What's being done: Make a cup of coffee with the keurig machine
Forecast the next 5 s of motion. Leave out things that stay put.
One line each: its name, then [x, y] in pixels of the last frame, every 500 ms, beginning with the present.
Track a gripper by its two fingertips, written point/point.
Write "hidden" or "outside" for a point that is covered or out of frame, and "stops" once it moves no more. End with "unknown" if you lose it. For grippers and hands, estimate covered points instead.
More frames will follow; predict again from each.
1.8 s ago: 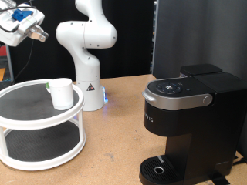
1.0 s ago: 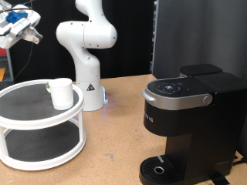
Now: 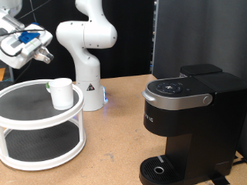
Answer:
white mug: [61, 94] [61, 94] [61, 94] [61, 94] [61, 94] [61, 94] [61, 94] [61, 94] [61, 93] [62, 88] [61, 76]
robot gripper: [50, 61]/[52, 59] [53, 70]/[56, 67] [52, 76]/[57, 71] [46, 79]/[57, 70] [41, 84]/[58, 72] [41, 88]/[59, 76] [41, 91]/[60, 78] [44, 92]/[59, 80] [49, 91]/[55, 84] [51, 85]/[53, 81] [50, 74]/[52, 70]

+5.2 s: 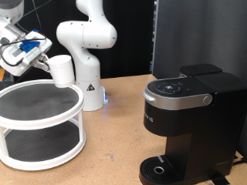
white mug: [61, 71] [73, 80] [90, 87] [105, 89] [112, 96] [118, 109] [123, 123] [128, 134] [138, 142] [145, 149] [149, 155]
robot gripper: [49, 69]/[51, 66] [61, 77]/[63, 73] [78, 83]/[80, 79] [91, 85]/[93, 81] [99, 92]/[101, 88] [106, 105]/[108, 101] [111, 118]/[113, 114] [116, 128]/[118, 125] [125, 136]/[127, 132] [131, 142]/[135, 137] [134, 147]/[140, 139]

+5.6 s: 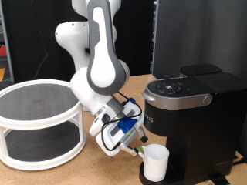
robot gripper: [137, 153]/[146, 141] [127, 146]/[139, 128] [118, 133]/[129, 114] [115, 124]/[126, 105] [115, 105]/[125, 85] [120, 87]/[128, 67] [127, 71]/[133, 50] [134, 57]/[139, 37] [145, 54]/[146, 38] [157, 50]/[154, 38] [167, 46]/[149, 35]

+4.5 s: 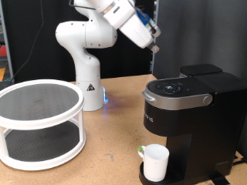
robot gripper: [157, 50]/[154, 38] [167, 46]/[149, 35] [169, 46]/[148, 34] [173, 45]/[152, 34] [183, 45]/[161, 35] [193, 45]/[171, 37] [188, 54]/[166, 44] [186, 69]/[164, 57] [176, 76]/[167, 71] [172, 83]/[169, 81] [170, 86]/[167, 84]

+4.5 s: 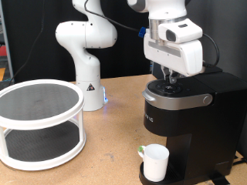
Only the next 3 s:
robot gripper: [172, 83]/[169, 81] [170, 86]/[167, 84] [169, 88]/[165, 87] stops

